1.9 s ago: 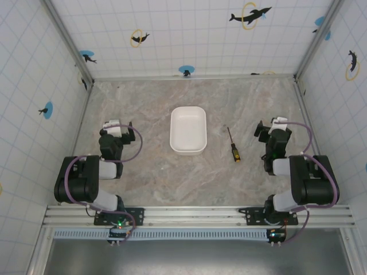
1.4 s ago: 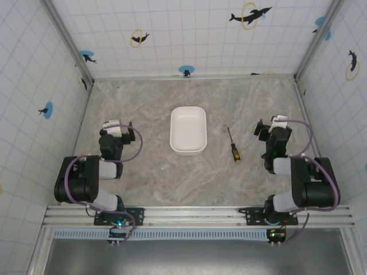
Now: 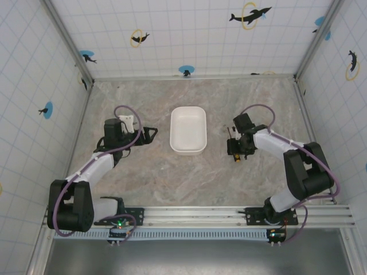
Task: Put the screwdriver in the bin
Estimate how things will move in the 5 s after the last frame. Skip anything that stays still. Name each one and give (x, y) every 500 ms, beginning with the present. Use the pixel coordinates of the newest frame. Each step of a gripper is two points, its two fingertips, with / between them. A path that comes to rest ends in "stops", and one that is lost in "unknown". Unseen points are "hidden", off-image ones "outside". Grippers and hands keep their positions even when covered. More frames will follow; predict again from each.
black and yellow screwdriver: (233, 146) (234, 139) (235, 133) (230, 112) (207, 107) (190, 123) (190, 132) stops
robot's left gripper: (143, 132)/(157, 130) (143, 133)/(157, 131) (143, 134)/(157, 132) (143, 134)/(157, 132) (143, 134)/(157, 132) (143, 134)/(157, 132) (143, 133)/(157, 131) (143, 134)/(157, 132) (143, 134)/(157, 132) (142, 131)/(156, 129) (128, 114)/(145, 112)
robot's right gripper: (228, 151)/(241, 151) (231, 154)/(239, 153) (229, 152)/(234, 153) (232, 106)/(237, 108) (199, 119)/(205, 120) (185, 134)/(190, 135) (187, 140)/(192, 140) (187, 142)/(192, 142) (186, 141)/(194, 142) (184, 127)/(196, 127) (222, 113)/(235, 111)

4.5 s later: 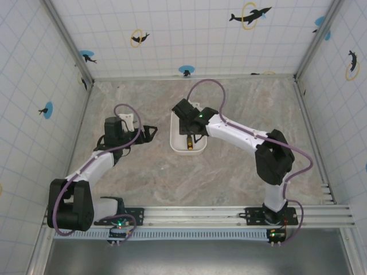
robot's left gripper: (142, 131)/(156, 129) (128, 114)/(145, 112) (117, 114)/(137, 113) (116, 119)/(136, 120) (109, 122)/(130, 122) (112, 126)/(132, 126) stops
robot's right gripper: (184, 127)/(196, 127) (220, 113)/(233, 111) (268, 128)/(281, 130) (273, 127)/(285, 131) (267, 123)/(280, 127) (266, 123)/(281, 127) (263, 122)/(284, 128) stops

